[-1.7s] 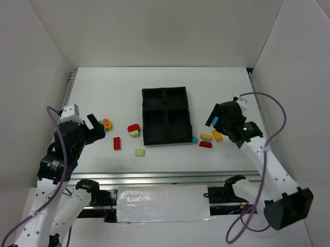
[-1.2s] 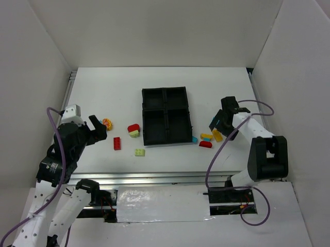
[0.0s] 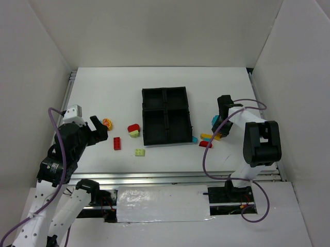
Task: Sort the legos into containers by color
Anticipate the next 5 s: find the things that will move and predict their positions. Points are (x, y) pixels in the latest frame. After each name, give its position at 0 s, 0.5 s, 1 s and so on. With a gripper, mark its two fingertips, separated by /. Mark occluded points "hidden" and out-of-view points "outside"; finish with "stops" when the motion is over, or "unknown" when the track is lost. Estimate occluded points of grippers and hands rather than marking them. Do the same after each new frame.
long yellow brick: (218, 135) (214, 123) (189, 118) (175, 121) (175, 123) (175, 122) (175, 122) (175, 122) (175, 122) hidden hidden
large rounded blue brick: (216, 121) (216, 121) hidden hidden hidden hidden (216, 121) (216, 121) (213, 123) (189, 123) (170, 123)
robot's left gripper: (88, 131)/(107, 126) (88, 131)/(107, 126) (88, 131)/(107, 126) (88, 131)/(107, 126) (88, 131)/(107, 126) (88, 131)/(107, 126) (89, 131)/(107, 126) (90, 131)/(109, 126) (90, 131)/(109, 126) (127, 126)/(140, 127) (161, 133)/(173, 139)
robot's right gripper: (216, 134)/(221, 137) (218, 125)/(224, 128) (175, 113)/(182, 113) (172, 116)/(184, 117) (191, 121)/(207, 124) (204, 133)/(219, 138) (210, 115)/(224, 122) (212, 117)/(226, 122) (211, 121)/(223, 126) (184, 111)/(198, 114) (165, 121)/(179, 124)

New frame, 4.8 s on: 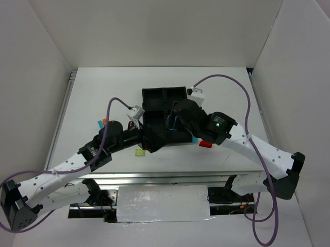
large rounded blue brick: (173, 123) (166, 124) (162, 123) (160, 127) (163, 136) (165, 142) (164, 145) (161, 142) (158, 133) (157, 121) (155, 132)
small lime green brick: hidden hidden hidden hidden (170, 142) (172, 148) (171, 150) (170, 148) (173, 137) (183, 111) (187, 108)
robot's left gripper: (158, 133)/(168, 140) (159, 127)/(171, 132) (163, 128)/(168, 131) (159, 130)/(164, 134) (166, 143)/(168, 149) (167, 146)/(168, 152) (161, 136)/(167, 149) (165, 140)/(167, 146) (148, 120)/(155, 122) (150, 121)/(158, 121) (148, 120)/(164, 120)
robot's right gripper: (168, 119)/(183, 122) (161, 123)/(175, 127) (156, 123)/(170, 126) (167, 126)/(181, 127) (168, 142)/(172, 134) (169, 148)/(170, 142) (168, 150)/(169, 143) (166, 150)/(168, 144) (171, 137)/(174, 133) (183, 106)/(190, 107) (188, 103)/(195, 105)

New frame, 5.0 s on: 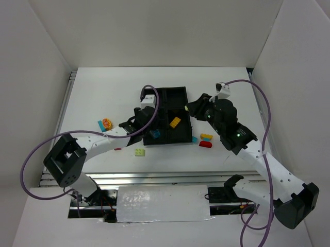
small lime green brick: (187, 108) hidden (172, 104) stops
curved yellow brick: (206, 136) (206, 136) (206, 136) (206, 136) (206, 136) hidden hidden hidden (189, 128) (166, 142) (161, 141)
robot's left gripper: (148, 120)/(164, 120) (133, 111)/(151, 108) (105, 128)/(124, 127) (101, 135)/(121, 134) (102, 135)/(121, 135) (103, 136)/(122, 135) (103, 136)/(122, 136) (110, 135)/(129, 135) (129, 128)/(145, 126) (150, 131)/(162, 128) (158, 137)/(166, 135)
robot's right gripper: (188, 103)/(195, 105) (180, 91)/(187, 93) (175, 93)/(186, 95) (193, 105)/(206, 109) (202, 133)/(215, 138) (202, 138)/(214, 142) (205, 140)/(211, 142) (207, 137)/(213, 139) (187, 133)/(194, 132) (167, 147)/(173, 144) (162, 145)/(168, 141)

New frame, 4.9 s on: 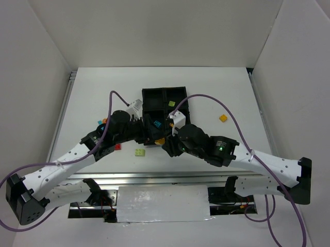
curved yellow brick: (161, 141) (161, 141) (161, 142) (163, 135) (162, 121) (176, 109) hidden hidden (180, 132) stops
small square blue brick: hidden hidden hidden (166, 141) (173, 140) (190, 132) (178, 131) (167, 129) (152, 128) (150, 127) (150, 127)
robot's left gripper: (157, 136)/(166, 134) (162, 137)/(167, 136) (161, 136)/(167, 136) (160, 130)/(165, 130) (160, 118)/(165, 117) (174, 105)/(180, 105) (172, 110)/(185, 110) (110, 95)/(128, 86) (86, 126)/(106, 119) (84, 137)/(104, 131) (87, 135)/(107, 130)
robot's right gripper: (162, 145)/(168, 141) (163, 146)/(169, 141) (163, 147)/(169, 142) (165, 142)/(171, 137) (173, 141)/(179, 137) (189, 133)/(196, 131) (189, 134)/(196, 133) (166, 130)/(173, 128) (149, 118)/(160, 116) (185, 95)/(202, 101) (223, 109)/(235, 119)

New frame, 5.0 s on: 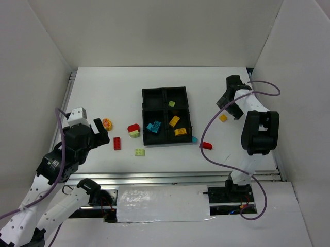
small square yellow brick: (223, 118) (222, 118) (220, 117) hidden (181, 126) stops
robot's right gripper: (223, 109)/(236, 118) (222, 116)/(228, 121) (210, 109)/(216, 112) (171, 107)/(178, 108) (173, 114)/(190, 117) (194, 129)/(206, 140) (206, 129)/(204, 145) (203, 130)/(200, 146) (201, 131)/(198, 145) (198, 132)/(196, 145) (197, 134)/(196, 142)

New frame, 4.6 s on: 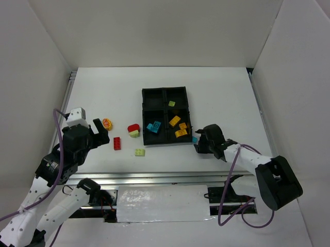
small sloped blue brick: (194, 139) (195, 138) (195, 137) (195, 137) (195, 136) (196, 129) (200, 108) (162, 109) (155, 118) stops
robot's right gripper: (197, 132)/(196, 144) (197, 134)/(196, 142) (197, 132)/(196, 141) (197, 128)/(195, 140) (196, 130)/(195, 140) (197, 132)/(196, 137) (203, 104)/(202, 110) (161, 105)/(164, 109) (153, 108)/(164, 116) (187, 104)/(202, 111) (201, 143)/(214, 150)

